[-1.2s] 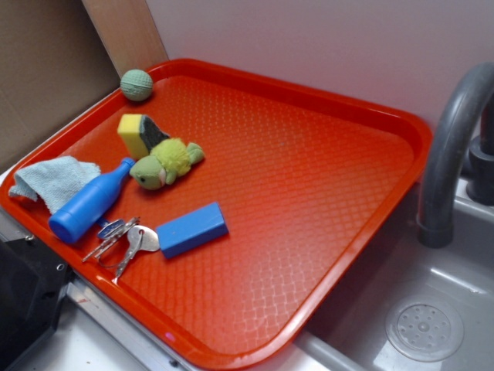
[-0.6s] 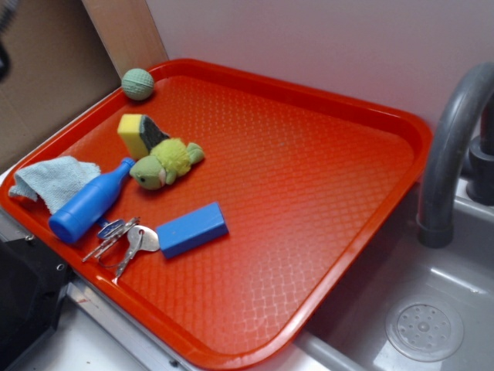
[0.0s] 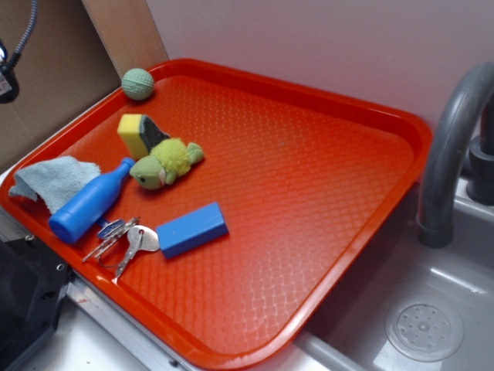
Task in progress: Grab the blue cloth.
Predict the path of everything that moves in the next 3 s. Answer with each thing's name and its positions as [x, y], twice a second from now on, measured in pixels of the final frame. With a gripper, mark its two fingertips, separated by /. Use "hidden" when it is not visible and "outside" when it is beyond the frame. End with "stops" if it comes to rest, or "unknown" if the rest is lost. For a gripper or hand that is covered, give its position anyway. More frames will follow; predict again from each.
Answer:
light blue cloth: [56, 182] [56, 182] [52, 185] [53, 183] [57, 166] [68, 119] [86, 79]
blue plastic bottle: [90, 203] [90, 203] [90, 203] [90, 203] [94, 204] [102, 206] [100, 206]
robot's right gripper: outside/[9, 82] outside/[9, 82] [32, 136]/[46, 168] [46, 161]/[55, 181] [45, 154]/[49, 164] [40, 91]/[45, 99] [99, 38]/[109, 46]

